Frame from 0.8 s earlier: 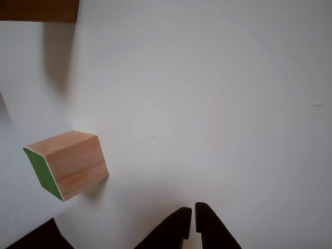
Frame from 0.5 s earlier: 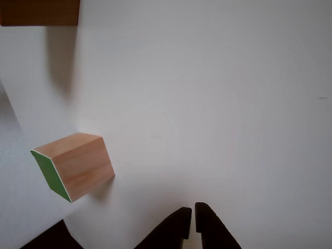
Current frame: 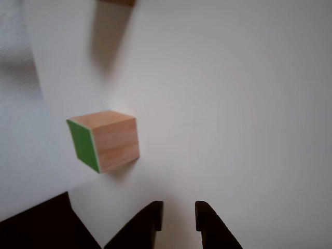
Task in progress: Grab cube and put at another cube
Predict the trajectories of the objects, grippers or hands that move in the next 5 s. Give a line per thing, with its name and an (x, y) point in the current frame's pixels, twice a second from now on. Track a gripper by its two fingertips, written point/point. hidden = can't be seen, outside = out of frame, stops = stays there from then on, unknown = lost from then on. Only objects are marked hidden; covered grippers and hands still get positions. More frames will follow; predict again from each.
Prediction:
wooden cube with green top: (105, 140) (123, 133) (142, 126) (137, 147) (129, 173) (126, 191) (132, 204) (138, 217) (139, 220) stops
black robot gripper: (161, 201)/(198, 201) (121, 202)/(199, 200) (82, 203)/(199, 199) (66, 204)/(199, 199) (58, 206)/(199, 199) (59, 206)/(199, 199) (68, 204)/(199, 199) (78, 203)/(199, 199) stops

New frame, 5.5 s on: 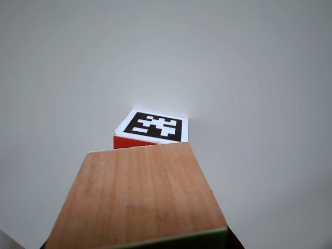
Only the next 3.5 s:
wooden cube with green top: (139, 220) (131, 188) (124, 157) (122, 122) (144, 71) (165, 20) hidden hidden
black robot gripper: (80, 202)/(199, 199) (76, 202)/(199, 199) (72, 202)/(199, 198) (77, 202)/(199, 198) (116, 203)/(198, 200) (155, 203)/(198, 202) (178, 206)/(198, 203) (189, 209)/(198, 203)

